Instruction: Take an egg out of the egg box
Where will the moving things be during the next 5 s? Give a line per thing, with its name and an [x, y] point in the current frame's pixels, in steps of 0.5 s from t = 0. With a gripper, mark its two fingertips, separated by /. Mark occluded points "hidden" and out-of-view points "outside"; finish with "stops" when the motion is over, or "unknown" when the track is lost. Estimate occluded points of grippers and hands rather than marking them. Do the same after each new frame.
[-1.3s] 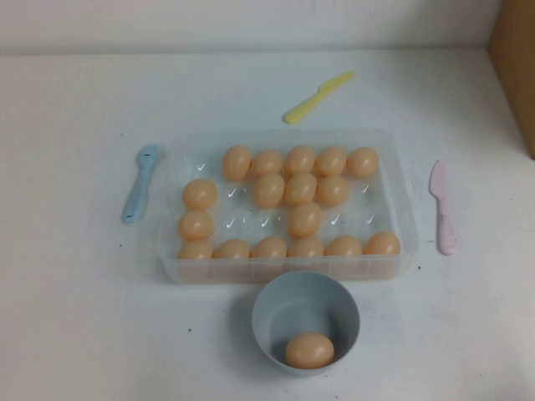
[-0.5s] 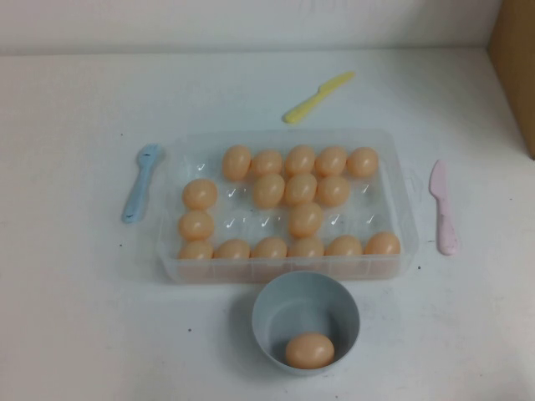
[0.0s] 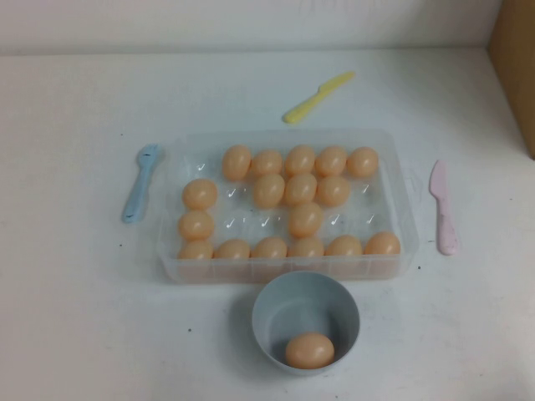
robot's left gripper: outside outside outside [45, 242]/[45, 242] [157, 154]/[157, 154] [216, 137]/[242, 153] [225, 143]/[253, 159] [222, 156]/[250, 172] [224, 150]/[249, 162] [226, 158]/[249, 169] [228, 158]/[248, 168]

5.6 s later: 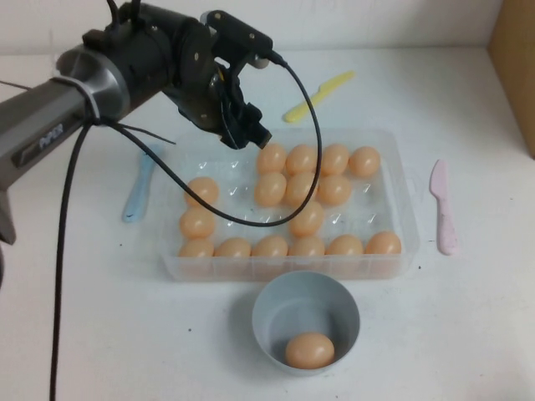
light brown egg: hidden hidden hidden [316, 299] [320, 307] [322, 312] stops
robot's left gripper: [223, 122]/[245, 136] [246, 195]/[270, 217] [293, 276]/[317, 299] [298, 288]/[321, 314] [301, 230]/[324, 253] [214, 217]/[214, 217] [158, 266]/[158, 267] [121, 291]/[121, 291] [29, 321]/[29, 321] outside outside

